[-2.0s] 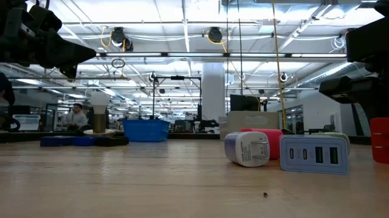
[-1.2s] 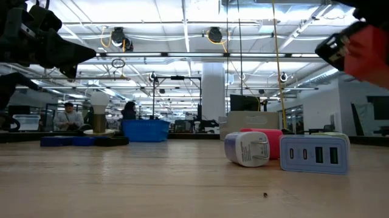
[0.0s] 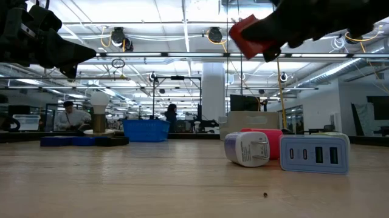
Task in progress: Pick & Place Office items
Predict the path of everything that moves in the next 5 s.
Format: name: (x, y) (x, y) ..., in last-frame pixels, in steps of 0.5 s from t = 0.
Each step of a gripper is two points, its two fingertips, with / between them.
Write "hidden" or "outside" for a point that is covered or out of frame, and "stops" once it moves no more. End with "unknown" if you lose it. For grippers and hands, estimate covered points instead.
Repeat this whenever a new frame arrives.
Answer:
red cube charger: (252, 37) (239, 58) (240, 77) (236, 90) (238, 113) (246, 120) (247, 121) (249, 122) hidden hidden hidden
robot's right gripper: (239, 40)/(236, 46) (227, 68)/(229, 70) (234, 78)/(238, 79) (233, 95)/(237, 95) (236, 118)/(240, 118) (242, 121)/(245, 121) (242, 122)/(245, 122) (242, 126)/(245, 126) (237, 124)/(242, 124) (232, 96)/(237, 98) (230, 62)/(227, 70)

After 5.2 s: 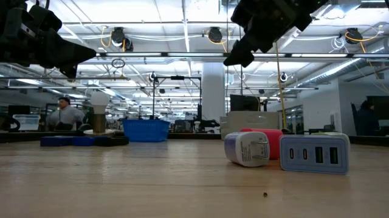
robot's right gripper: (234, 52)/(227, 62) (268, 65)/(253, 75) (263, 6)/(243, 23) (270, 48)/(253, 58) (326, 88)/(295, 89) (335, 115)/(306, 113) (339, 123)/(308, 120) (346, 143)/(312, 136) (345, 143)/(313, 137) (339, 146)/(311, 140) (334, 146)/(312, 141)

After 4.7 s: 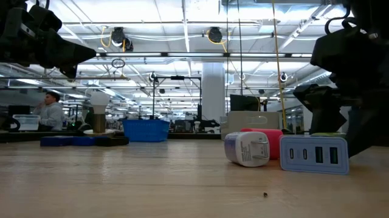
green and white charger: (329, 145) (328, 145) (326, 145) (324, 144) (321, 118) (316, 79) (316, 48) (325, 38) (336, 33) (318, 50) (300, 67)
robot's right gripper: (337, 148)/(312, 142) (333, 146)/(313, 141) (331, 145)/(312, 141) (331, 145)/(312, 141) (323, 116)/(305, 116) (316, 74)/(299, 79) (314, 41)/(298, 50) (337, 24)/(315, 36) (339, 29)/(318, 39) (320, 45)/(306, 52) (295, 70)/(288, 74)

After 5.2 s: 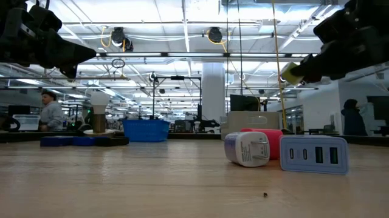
green and white charger: (292, 73) (284, 76) (281, 77) (266, 71) (249, 78) hidden hidden hidden hidden hidden hidden
robot's right gripper: (289, 69)/(284, 72) (281, 73)/(280, 74) (278, 73)/(279, 74) (261, 67)/(263, 69) (233, 86)/(237, 87) (233, 122)/(236, 121) (234, 128)/(238, 128) (234, 130)/(239, 129) (227, 101)/(233, 100) (255, 38)/(250, 47) outside

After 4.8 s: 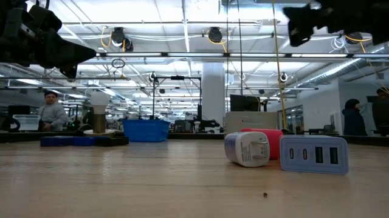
light blue multi-port USB charger: (313, 154) (313, 154) (313, 154) (313, 154) (313, 154) (313, 154) (313, 154) (313, 154) (313, 154) (313, 154) (298, 151)
pink charger: (262, 144) (262, 144) (262, 144) (262, 144) (262, 144) (262, 144) (262, 144) (262, 144) (262, 144) (262, 144) (245, 142)
robot's right gripper: outside/(284, 9) outside outside outside outside outside (275, 35)/(266, 39) (265, 62)/(252, 66) (300, 70)/(275, 81) outside/(350, 119) (377, 148)/(332, 142)

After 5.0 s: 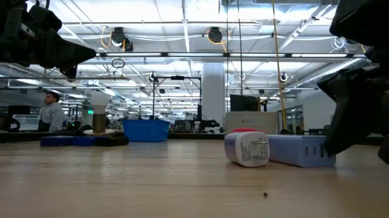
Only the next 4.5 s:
light blue multi-port USB charger: (298, 151) (288, 149) (283, 148) (283, 148) (283, 148) (283, 148) (283, 148) (283, 148) (283, 148) (287, 149)
pink charger: (245, 142) (234, 142) (230, 142) stops
robot's right gripper: (377, 148)/(332, 142) (322, 131)/(307, 127) (299, 132)/(287, 125) (287, 136)/(280, 129) (285, 158)/(277, 147) (287, 158)/(278, 147) (287, 158)/(278, 147) (288, 158)/(278, 147) (288, 158)/(279, 148) (289, 158)/(281, 151)

